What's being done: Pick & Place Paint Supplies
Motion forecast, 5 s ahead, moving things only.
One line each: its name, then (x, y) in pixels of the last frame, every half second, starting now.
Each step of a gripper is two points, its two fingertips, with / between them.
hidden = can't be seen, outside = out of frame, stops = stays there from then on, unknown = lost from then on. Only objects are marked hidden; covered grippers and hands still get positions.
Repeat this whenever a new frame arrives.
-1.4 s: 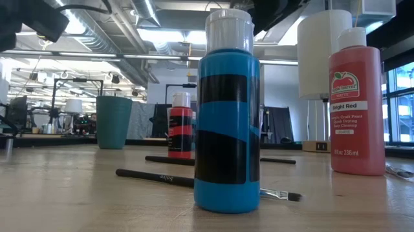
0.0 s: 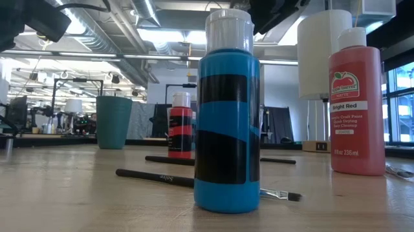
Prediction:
small red paint bottle with black tape: hidden hidden hidden hidden (0, 112) (0, 112) (1, 113) (29, 87) (78, 45) (126, 19) (137, 15)
robot's left gripper: outside outside outside outside outside outside outside (28, 65)/(25, 66) (77, 28)/(74, 24) (123, 5)/outside (127, 2)/outside
robot's right gripper: (247, 39)/(261, 34) (246, 41)/(260, 36) (246, 40)/(260, 36) (244, 40)/(258, 35) (241, 38)/(255, 34) (239, 40)/(254, 36) (238, 39)/(252, 35) (232, 38)/(246, 34) (214, 18)/(210, 29) outside outside/(190, 9)

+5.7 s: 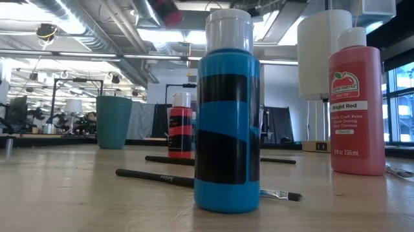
small red paint bottle with black tape: (162, 3) (179, 2) (179, 2) (182, 3) (187, 5) (184, 3) (176, 1) hidden hidden hidden hidden
robot's right gripper: outside/(181, 1) outside/(178, 10) (172, 2)/(177, 9) (176, 7)/(179, 11) (178, 10)/(180, 13) (179, 10)/(182, 12) outside outside outside outside outside

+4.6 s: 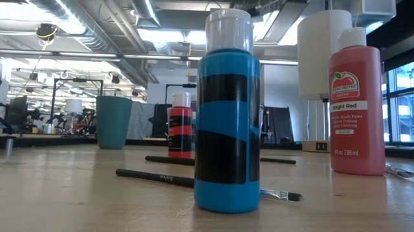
small red paint bottle with black tape: hidden hidden hidden (151, 1) (159, 1) (160, 1) (161, 1) (162, 0) (162, 0) (196, 1) hidden
robot's left gripper: outside outside outside outside outside outside outside outside outside outside (152, 3)/(154, 3)

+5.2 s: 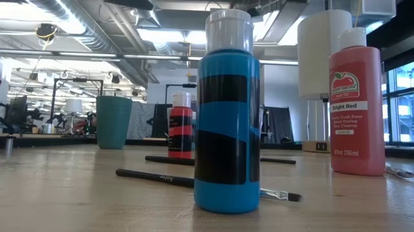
small red paint bottle with black tape: hidden (321, 14) (293, 35) (260, 59) hidden hidden hidden hidden hidden hidden hidden
robot's left gripper: (150, 8)/(152, 8) (148, 13)/(150, 13) (148, 13)/(150, 12) (149, 13)/(150, 11) (148, 15)/(150, 12) (148, 15)/(150, 12) (148, 15)/(150, 12) (148, 15)/(150, 12) (149, 15)/(149, 10) (147, 18)/(148, 14) (147, 19)/(146, 13)
robot's right gripper: outside outside/(315, 2) (289, 17)/(290, 23) (259, 46)/(261, 51) (239, 69)/(242, 73) (235, 91)/(238, 94) (226, 102)/(229, 105) (223, 104)/(227, 106) (226, 101)/(231, 103) (227, 97)/(233, 99) (222, 108)/(228, 108)

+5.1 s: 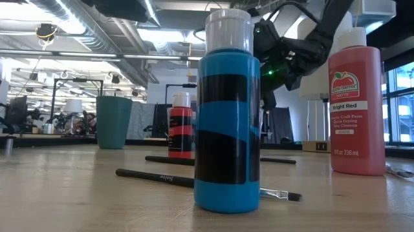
robot's left gripper: (147, 19)/(145, 12) (146, 22)/(144, 15) (145, 24)/(143, 17) (145, 24)/(143, 17) (145, 24)/(143, 17) (145, 24)/(143, 17) (145, 24)/(142, 17) (145, 24)/(142, 18) (145, 24)/(142, 18) (143, 27)/(140, 22) (143, 27)/(140, 22)
robot's right gripper: (222, 108)/(229, 109) (222, 112)/(229, 113) (222, 113)/(229, 114) (220, 113)/(231, 115) (217, 108)/(228, 110) (215, 101)/(226, 102) (222, 74)/(234, 72) (238, 34)/(251, 31) outside outside (316, 11)/(307, 20)

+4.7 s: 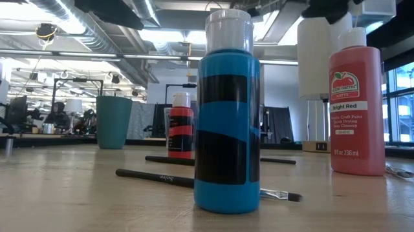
robot's left gripper: (143, 27)/(140, 22) (143, 27)/(140, 21) (143, 28)/(139, 23) (116, 29)/(91, 12) (67, 30)/(12, 20) (80, 44)/(30, 43) (34, 64)/outside (2, 101)/outside outside outside outside
robot's right gripper: (312, 3)/(304, 14) (308, 19)/(303, 25) (314, 18)/(306, 26) (317, 17)/(308, 25) (308, 30)/(302, 35) (306, 38)/(299, 42) (306, 37)/(299, 41) (307, 37)/(300, 42) (307, 37)/(300, 42) (304, 37)/(298, 42) (299, 39)/(293, 44)

